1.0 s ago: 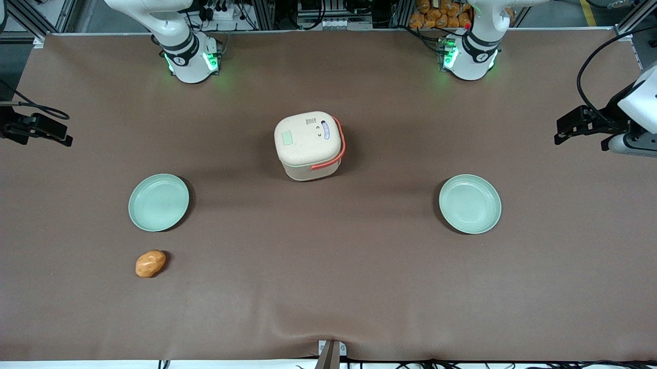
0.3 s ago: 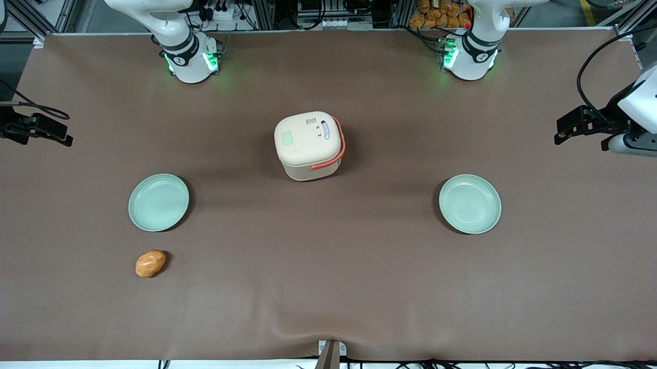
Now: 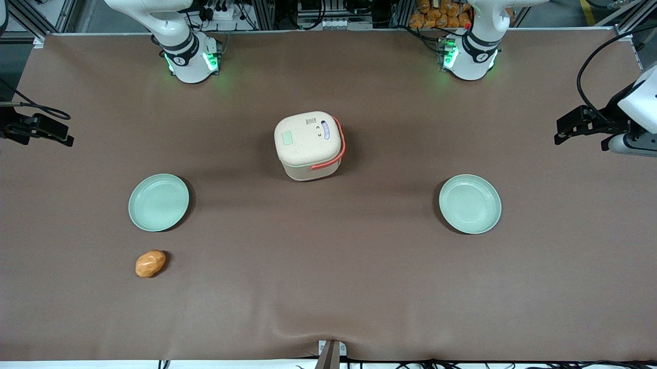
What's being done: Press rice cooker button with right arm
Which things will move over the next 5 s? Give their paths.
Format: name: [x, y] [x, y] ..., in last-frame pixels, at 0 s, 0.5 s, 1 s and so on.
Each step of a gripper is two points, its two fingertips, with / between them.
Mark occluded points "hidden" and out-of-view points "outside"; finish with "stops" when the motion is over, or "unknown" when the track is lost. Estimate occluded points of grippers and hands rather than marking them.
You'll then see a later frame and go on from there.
gripper: [29, 141]/[69, 143] [39, 143]/[80, 143] [82, 145]/[123, 139] [176, 145]/[214, 133] [247, 146]/[265, 141] [281, 144]/[282, 144] [279, 142]/[280, 142] [283, 135]/[284, 135] stops

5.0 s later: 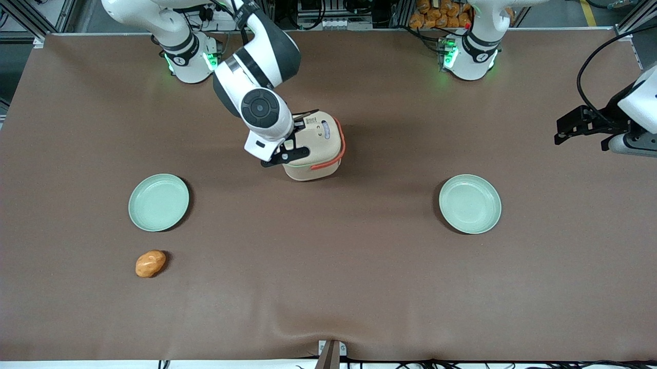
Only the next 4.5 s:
cream rice cooker lid: [307, 137] [314, 123] [333, 116] stops
gripper: [284, 134]/[287, 133] [259, 132]/[281, 127] [222, 140]/[256, 132] [123, 147]/[160, 148] [67, 144]/[101, 151] [33, 139]/[71, 147] [31, 128]/[71, 135] [31, 125]/[71, 132] [36, 124]/[77, 130] [41, 125]/[80, 130]

